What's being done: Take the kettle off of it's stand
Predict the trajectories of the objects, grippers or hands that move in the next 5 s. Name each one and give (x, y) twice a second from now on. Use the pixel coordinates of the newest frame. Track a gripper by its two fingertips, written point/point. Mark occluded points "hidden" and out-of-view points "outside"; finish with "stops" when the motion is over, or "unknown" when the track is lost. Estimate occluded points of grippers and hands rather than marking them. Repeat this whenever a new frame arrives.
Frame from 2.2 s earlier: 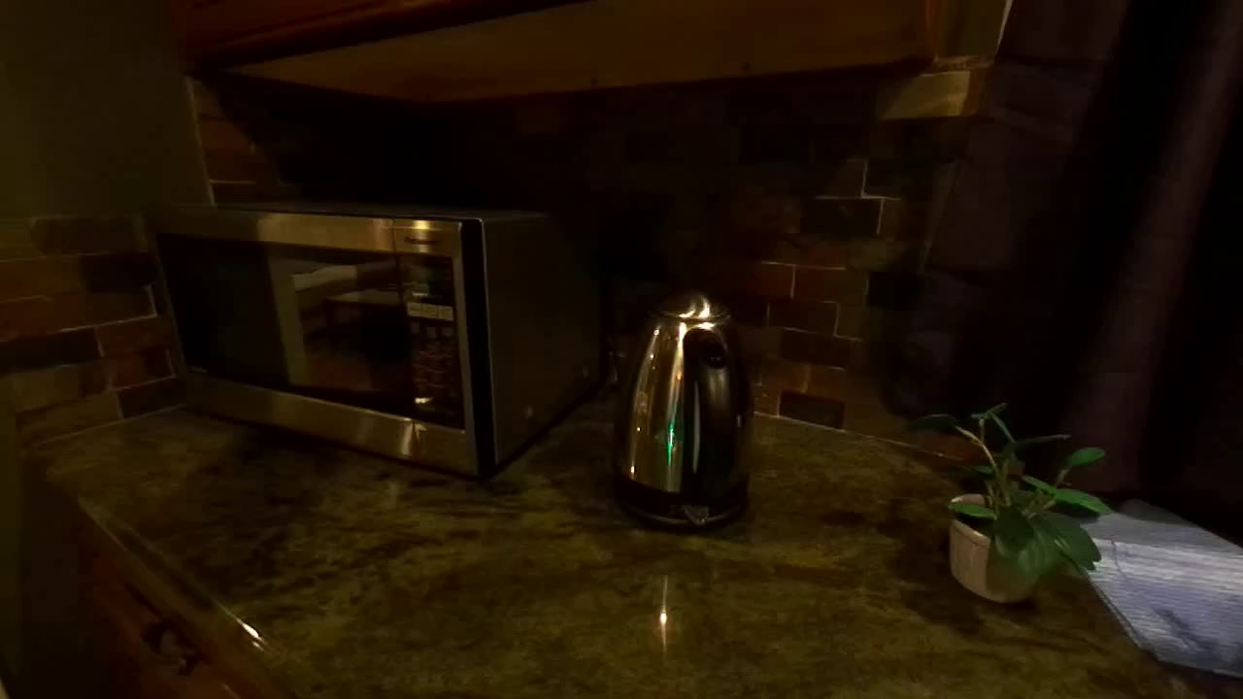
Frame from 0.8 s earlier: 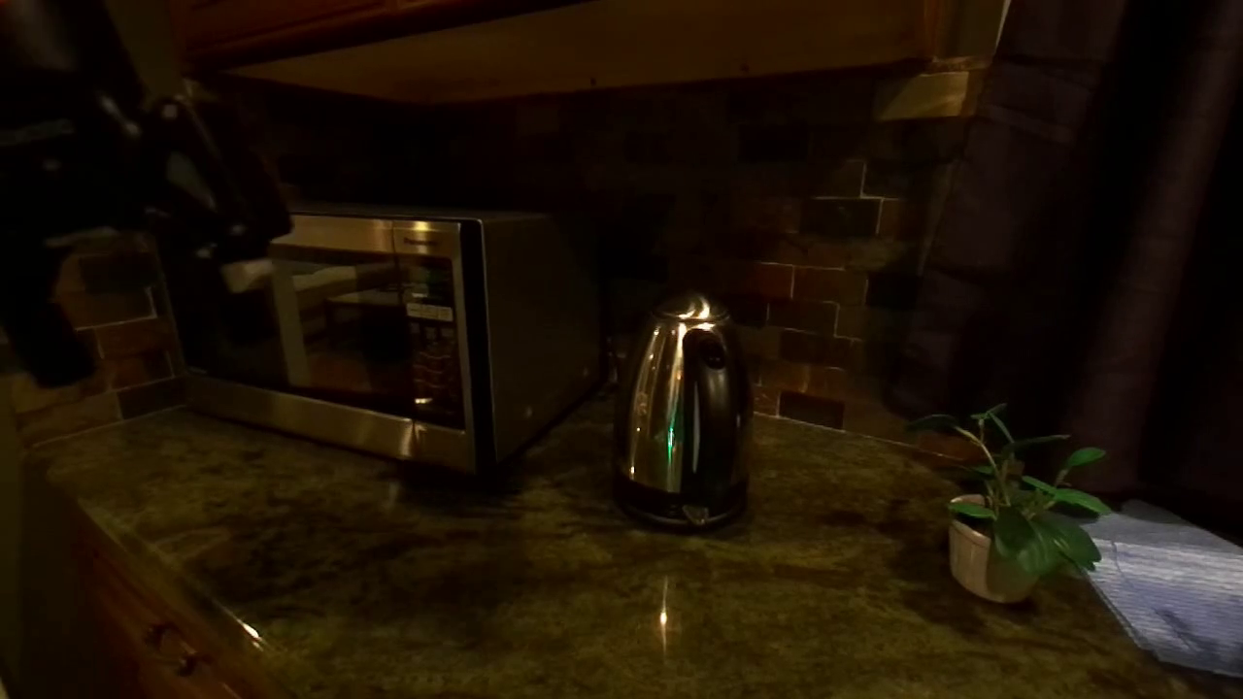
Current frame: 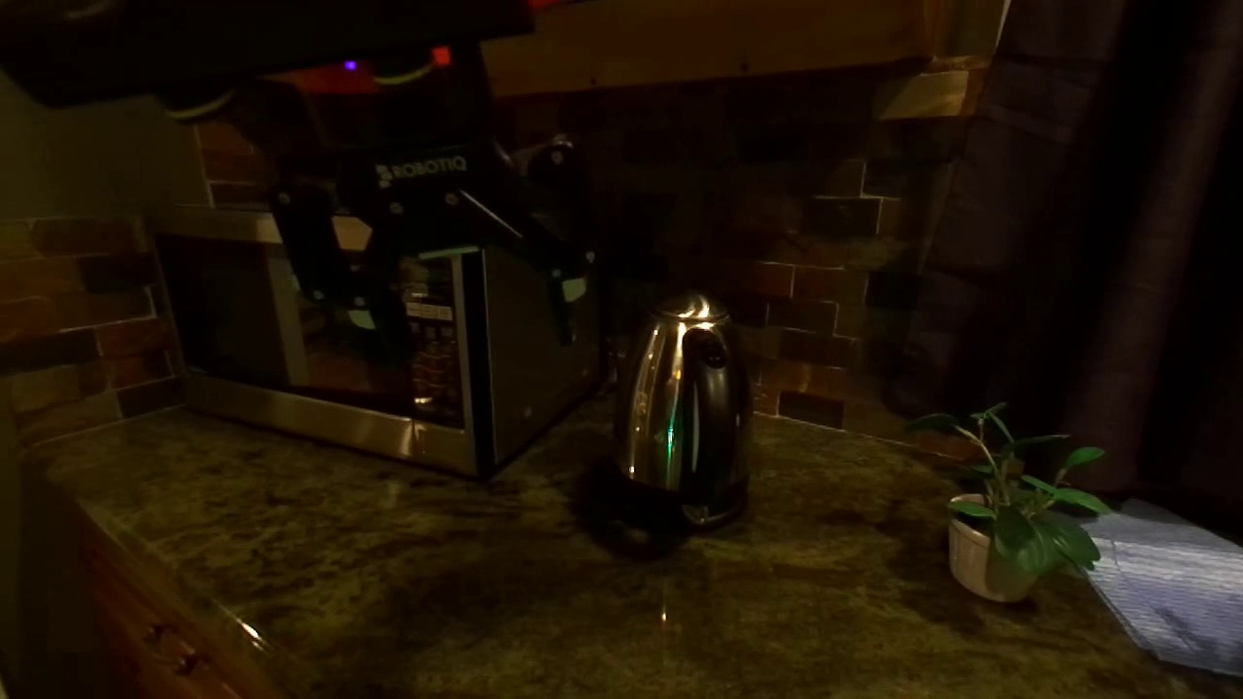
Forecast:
gripper: (563, 342)/(412, 363) (567, 344)/(419, 362) (639, 347)/(517, 360) (723, 390)/(607, 402) (764, 354)/(657, 370) (760, 352)/(663, 362) (752, 361)/(663, 361) (741, 376)/(669, 373) (719, 373)/(682, 372) (717, 369)/(681, 368) (706, 344)/(671, 346)

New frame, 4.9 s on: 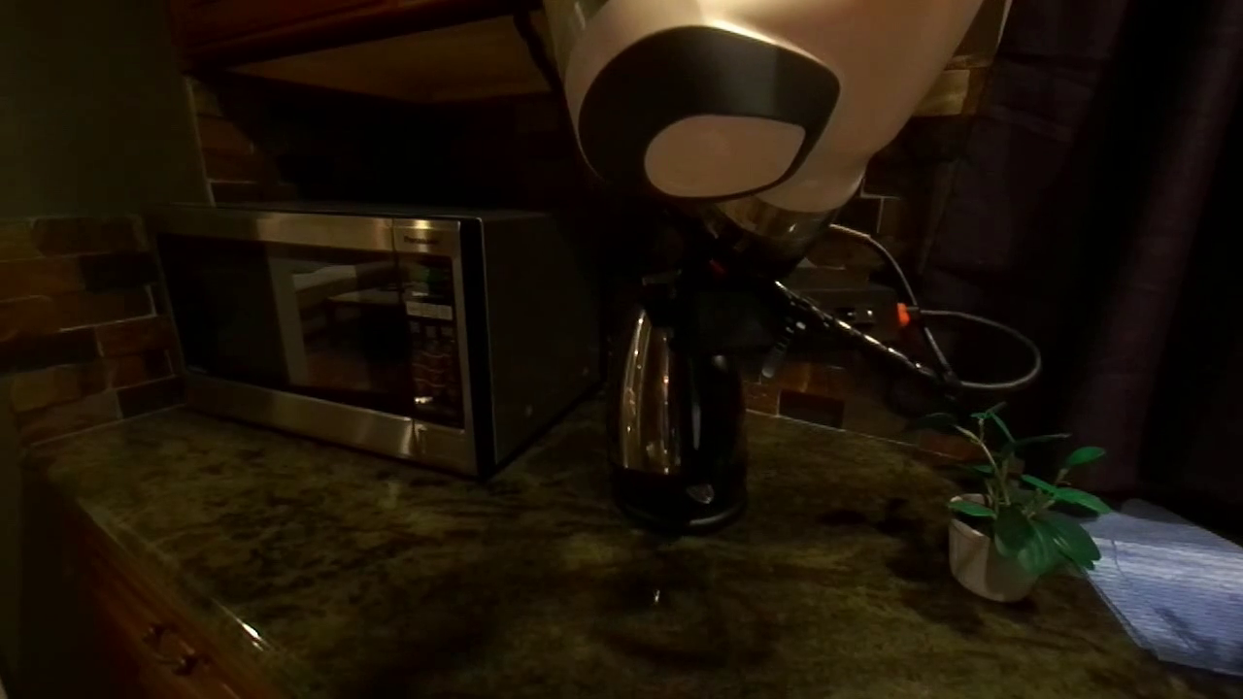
stainless steel kettle: (678, 410) (667, 401) (662, 400) (662, 400) (662, 400) (662, 402) (661, 405) (659, 410) (663, 411) (655, 404) (629, 400)
gripper: (709, 349)/(673, 350) (687, 285)/(652, 286) (682, 256)/(646, 258) (679, 260)/(642, 262) (689, 289)/(630, 290) (709, 306)/(613, 311) (717, 348)/(621, 356) (689, 370)/(641, 374) (676, 368)/(640, 372) (663, 349)/(626, 354) (637, 329)/(600, 332)

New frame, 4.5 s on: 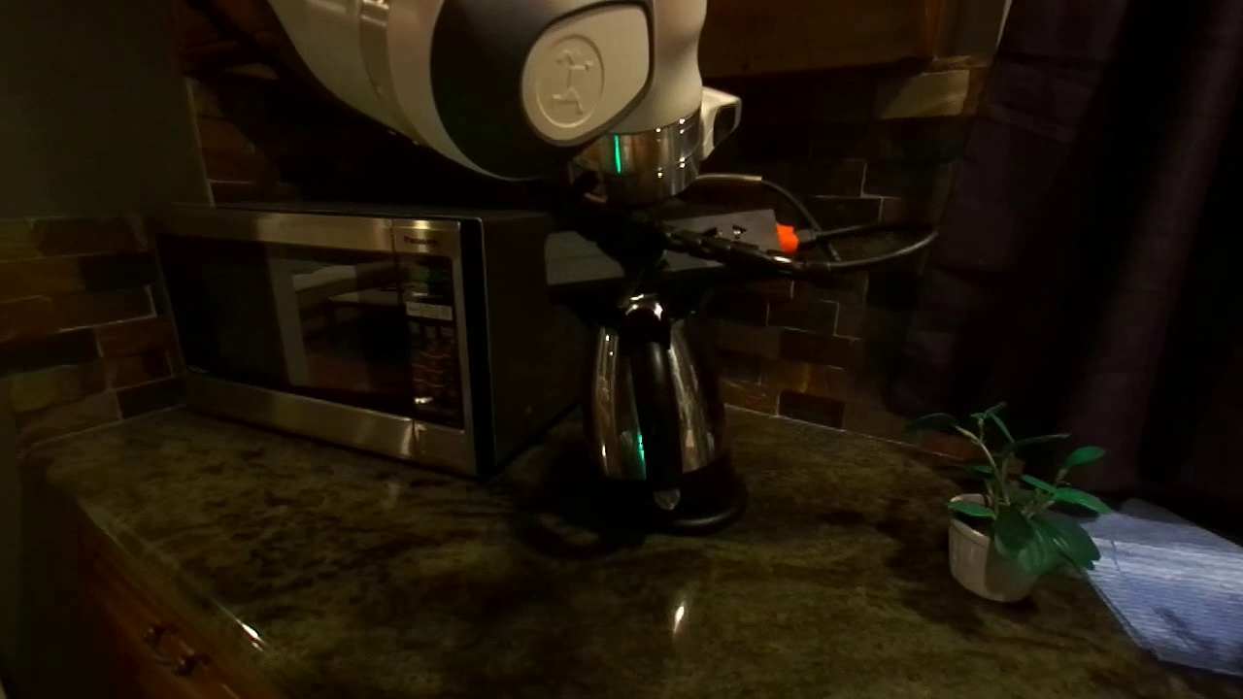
stainless steel kettle: (656, 404) (631, 400) (603, 404) (572, 427) (543, 451) (513, 474) (520, 482) stops
gripper: (664, 351)/(628, 356) (638, 329)/(602, 333) (614, 334)/(577, 337) (587, 346)/(549, 349) (557, 364)/(517, 366) (539, 395)/(494, 397) (556, 430)/(511, 436) (585, 437)/(529, 450) (610, 408)/(484, 422) (479, 357)/(341, 327) (393, 306)/(294, 282)

